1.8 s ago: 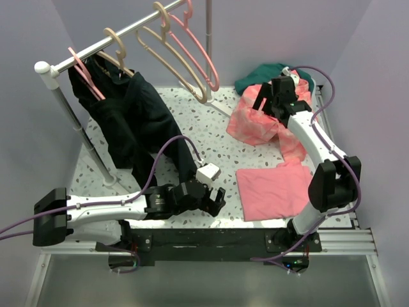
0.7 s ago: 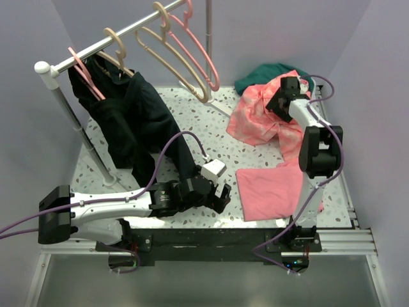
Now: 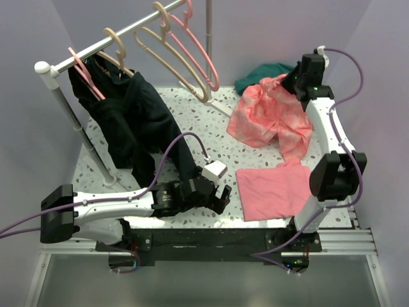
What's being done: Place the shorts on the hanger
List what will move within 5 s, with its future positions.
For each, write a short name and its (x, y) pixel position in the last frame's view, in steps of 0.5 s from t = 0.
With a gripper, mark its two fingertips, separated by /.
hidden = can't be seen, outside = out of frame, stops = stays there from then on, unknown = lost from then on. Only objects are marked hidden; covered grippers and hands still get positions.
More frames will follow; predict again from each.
pink patterned shorts: (273, 117) (273, 115) (266, 139) (261, 158) stops
robot's left gripper: (210, 186)/(229, 200) (212, 183)/(231, 197) (212, 180)/(231, 194) (211, 181)/(229, 192) (228, 172)/(239, 176) (223, 172)/(238, 175) (231, 175)/(245, 177) (235, 174)/(242, 174) (238, 171)/(238, 171) (230, 168)/(230, 168) (228, 168)/(228, 168)
robot's right gripper: (282, 81)/(282, 81) (287, 77)/(287, 77) (272, 146)/(281, 150) (272, 162)/(289, 171) (272, 153)/(284, 160) (270, 159)/(282, 166) (268, 176)/(272, 178) (269, 179)/(272, 180) (270, 148)/(280, 153) (282, 144)/(295, 152) (276, 149)/(278, 151)

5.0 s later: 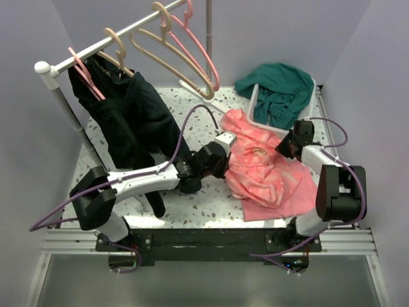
pink patterned shorts: (259, 161) (262, 132) (261, 139) (257, 162) (257, 169) stops
beige plastic hanger: (172, 56) (172, 56) (172, 56) (172, 56) (172, 56) (172, 56) (172, 56) (171, 54) (173, 48) (187, 57) (227, 87)
robot's left gripper: (228, 167)/(228, 167) (226, 126)/(226, 126) (230, 100)/(230, 100) (214, 159)/(226, 172) (217, 182)/(229, 194) (212, 185)/(226, 196) stops
robot's right gripper: (276, 149)/(278, 150) (301, 88)/(301, 88) (317, 66)/(317, 66) (278, 140)/(290, 149) (237, 116)/(253, 115) (212, 77)/(221, 72) (191, 77)/(201, 71) (189, 76)/(194, 73) (193, 70)/(194, 70) (208, 78)/(209, 77) (245, 113)/(246, 112)

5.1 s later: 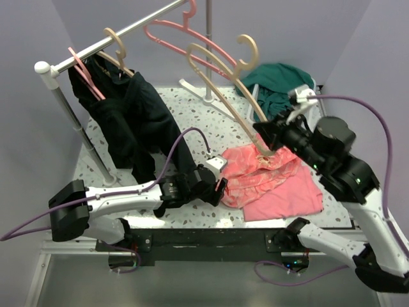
pink patterned shorts: (257, 169) (257, 169) (257, 169) (257, 169) (255, 171) (253, 175) (252, 175) (252, 175) (252, 175) (254, 165) (247, 160)
beige plastic hanger: (233, 91) (264, 120) (281, 140) (279, 142) (279, 143) (278, 144) (277, 145) (276, 146) (276, 146) (272, 148) (268, 155)
robot's left gripper: (209, 186)/(223, 195) (231, 184)/(240, 189) (223, 178)/(235, 182) (231, 188)/(238, 190) (247, 207)/(247, 207) (228, 216)/(236, 226) (242, 207)/(250, 211) (237, 209)/(244, 212) (241, 216)/(243, 217) (221, 162)/(221, 162) (223, 131)/(223, 131)
robot's right gripper: (255, 123)/(256, 122) (292, 162)/(292, 162) (292, 167)/(293, 167) (291, 168)/(292, 168) (290, 168)/(291, 168) (288, 170)/(289, 169) (288, 170)/(288, 170) (287, 170)/(288, 170) (286, 171)/(287, 171) (284, 172)/(285, 172) (282, 179)/(283, 179)

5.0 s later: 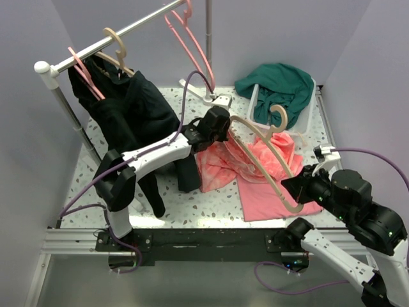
beige plastic hanger: (268, 155) (266, 161) (256, 167) (245, 169) (238, 168) (238, 162) (236, 161) (236, 161) (235, 161) (229, 164) (228, 163)
robot's left gripper: (224, 131)/(224, 131) (222, 132)/(222, 132) (220, 136)/(220, 136) (226, 139)/(227, 139) (224, 141)/(231, 146) (216, 145)/(228, 153) (227, 140)/(239, 150) (235, 138)/(244, 147) (237, 142)/(240, 144) (232, 146)/(234, 148) (229, 144)/(232, 147)
robot's right gripper: (283, 180)/(283, 180) (285, 186)/(286, 186) (277, 187)/(277, 187) (260, 189)/(261, 189) (253, 189)/(254, 188) (253, 184)/(253, 184) (252, 183)/(252, 183) (251, 183)/(252, 183) (252, 181)/(260, 178) (250, 169)/(264, 169) (253, 181)/(266, 183)

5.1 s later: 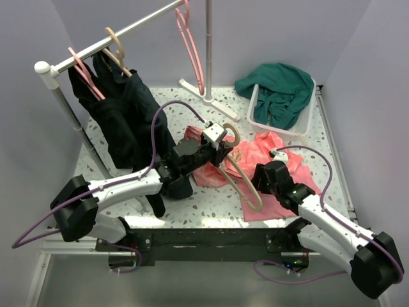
pink patterned shorts: (242, 159) (241, 159) (240, 157) (232, 153) (227, 151) (229, 148) (241, 141) (253, 139) (254, 146) (247, 159) (242, 160)
beige plastic hanger: (228, 163) (227, 162) (227, 157) (223, 144) (221, 138) (224, 131) (235, 117) (242, 110) (244, 115) (235, 127) (233, 128)
robot's left gripper: (229, 144)/(232, 147) (229, 144)/(232, 147) (228, 138)/(230, 140) (221, 122)/(224, 123) (219, 117)/(222, 118) (225, 118)/(228, 120) (250, 94)/(255, 95) (246, 89)/(250, 90) (254, 103)/(257, 105) (238, 108)/(241, 110) (238, 111)/(241, 113)
robot's right gripper: (252, 182)/(265, 183) (246, 173)/(258, 176) (259, 171)/(259, 171) (278, 170)/(278, 170) (279, 173)/(279, 173) (276, 152)/(276, 152) (284, 112)/(284, 112) (295, 110)/(296, 111) (280, 104)/(292, 114) (271, 139)/(292, 136) (260, 151)/(274, 145)

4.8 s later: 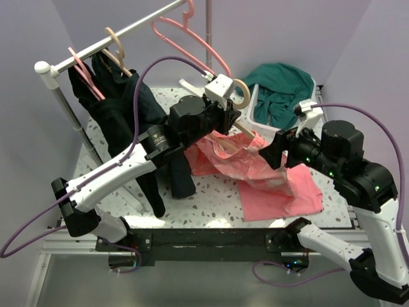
pink patterned shorts: (242, 160) (242, 160) (242, 160) (241, 157) (234, 146) (220, 128) (200, 105) (180, 104) (170, 93) (164, 92) (164, 97)
beige plastic hanger: (232, 128) (233, 129) (236, 129) (236, 124) (228, 109) (209, 82) (188, 56) (164, 57) (152, 46) (143, 47) (142, 53)
robot's left gripper: (237, 110)/(240, 112) (238, 111)/(242, 113) (240, 112)/(243, 114) (242, 109)/(245, 111) (226, 102)/(249, 117) (216, 134)/(236, 153) (216, 162)/(233, 181) (218, 174)/(233, 193) (217, 174)/(232, 193) (216, 173)/(231, 192) (215, 172)/(230, 191)
robot's right gripper: (260, 150)/(277, 143) (258, 157)/(270, 150) (258, 158)/(263, 154) (258, 155)/(260, 154) (257, 151)/(259, 150) (236, 122)/(238, 121) (217, 91)/(218, 90) (192, 91)/(193, 90) (180, 81)/(182, 80) (169, 86)/(170, 85) (166, 86)/(172, 82)

